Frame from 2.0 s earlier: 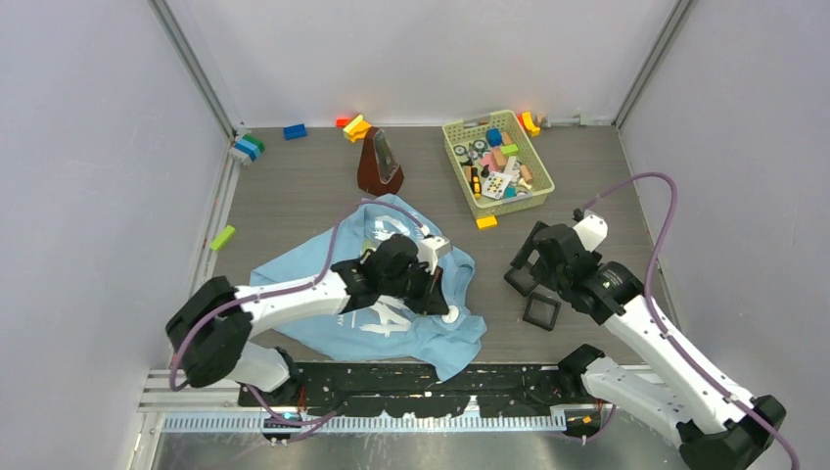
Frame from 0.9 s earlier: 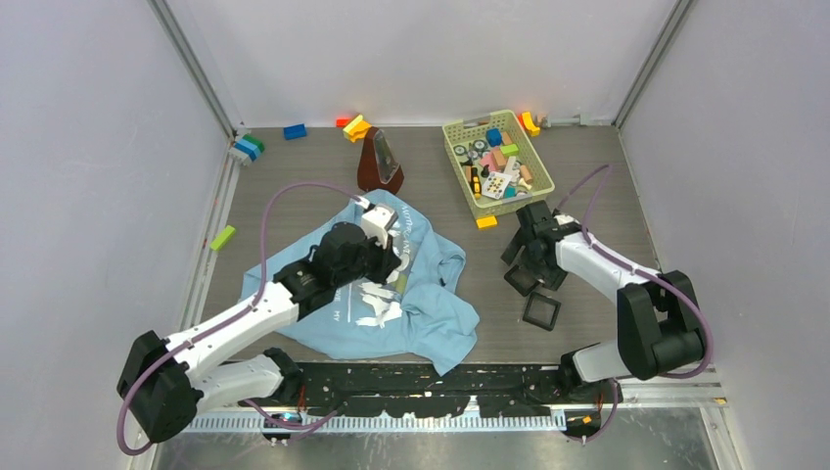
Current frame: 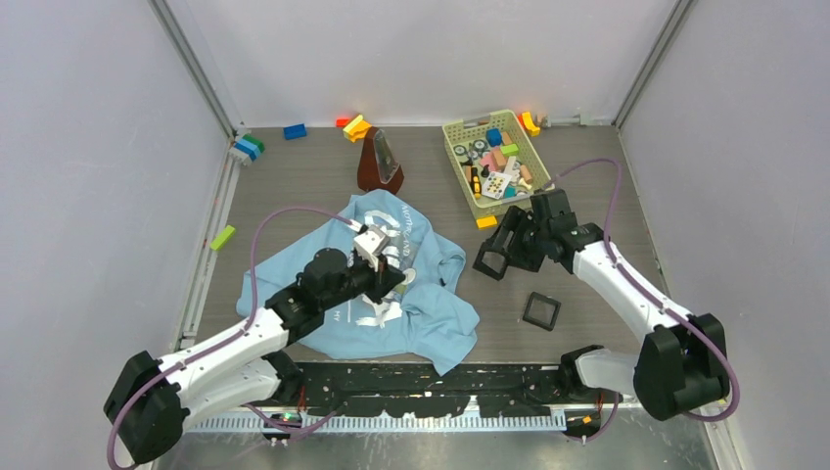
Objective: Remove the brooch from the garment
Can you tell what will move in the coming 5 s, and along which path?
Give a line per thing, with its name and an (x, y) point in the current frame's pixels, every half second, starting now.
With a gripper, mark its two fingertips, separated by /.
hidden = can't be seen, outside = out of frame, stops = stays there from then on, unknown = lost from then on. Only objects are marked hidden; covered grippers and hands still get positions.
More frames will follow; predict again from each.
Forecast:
small round brooch: (409, 275) (417, 280) (420, 281) hidden hidden hidden hidden hidden (434, 279) (457, 281) (506, 281)
black square display box: (492, 261) (454, 278) (441, 284) (431, 277) (420, 275) (422, 269) (431, 268) (437, 270) (436, 276) (457, 281) (506, 282)
robot's left gripper: (404, 274)/(404, 275) (412, 282)/(413, 283) (416, 279)/(416, 280) (415, 276)/(416, 277) (409, 275)/(410, 276) (409, 277)/(409, 278) (415, 279)/(415, 280) (417, 281)/(425, 292) (410, 280)/(420, 291) (391, 270)/(403, 277) (387, 272)/(399, 278)
robot's right gripper: (485, 249)/(508, 262) (445, 272)/(466, 279) (433, 275)/(454, 281) (425, 259)/(443, 269) (418, 256)/(433, 269) (413, 260)/(426, 274) (418, 260)/(430, 274) (422, 262)/(435, 276) (427, 268)/(442, 281) (444, 270)/(465, 278) (495, 273)/(523, 278)

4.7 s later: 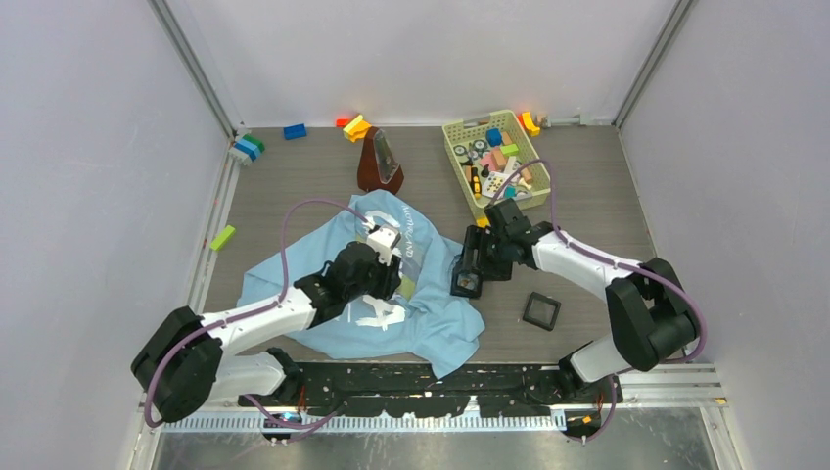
light blue printed T-shirt: (370, 286) (371, 286) (371, 286) (371, 285) (375, 273) (392, 225) (393, 206) (378, 205) (364, 204) (360, 229) (367, 248)
small round brooch: (467, 282) (512, 279) (519, 277) (519, 277) (519, 276) (521, 273) (520, 273) (520, 273) (520, 273) hidden hidden
black square display box: (467, 282) (512, 280) (519, 277) (519, 277) (519, 276) (521, 273) (521, 271) (521, 271) (521, 271) hidden hidden
robot's left gripper: (388, 273)/(400, 279) (386, 271)/(399, 278) (343, 259)/(375, 262) (323, 231)/(352, 225) (352, 217)/(354, 216) (321, 156)/(322, 156) (236, 119)/(238, 119) (217, 120)/(218, 120) (249, 151)/(250, 151) (320, 284)/(333, 280) (287, 270)/(324, 258)
robot's right gripper: (458, 272)/(483, 277) (502, 268)/(537, 274) (463, 245)/(494, 247) (429, 245)/(447, 243) (437, 238)/(437, 238) (461, 179)/(461, 179) (442, 137)/(442, 137) (423, 156)/(423, 156) (429, 171)/(429, 171) (436, 317)/(459, 309) (442, 274)/(469, 270)

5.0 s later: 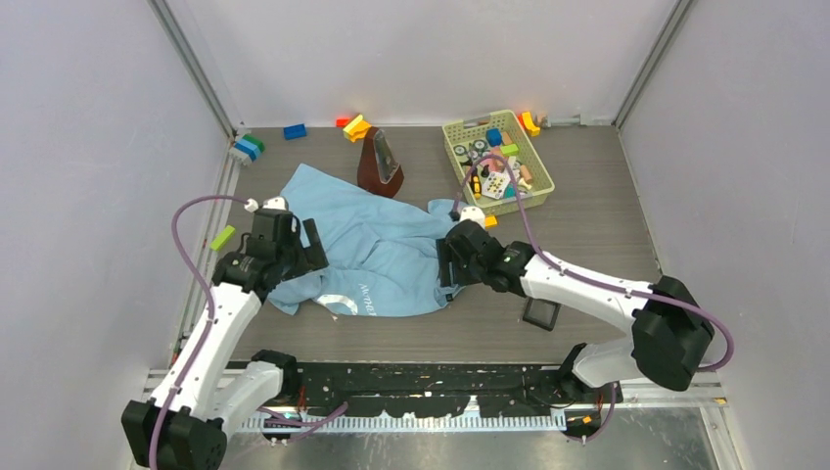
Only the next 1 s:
robot's left gripper: (287, 270)/(323, 258) (284, 247)/(322, 237) (276, 250)/(313, 248)
robot's right gripper: (443, 274)/(470, 269) (530, 207)/(564, 222) (545, 219)/(579, 228)

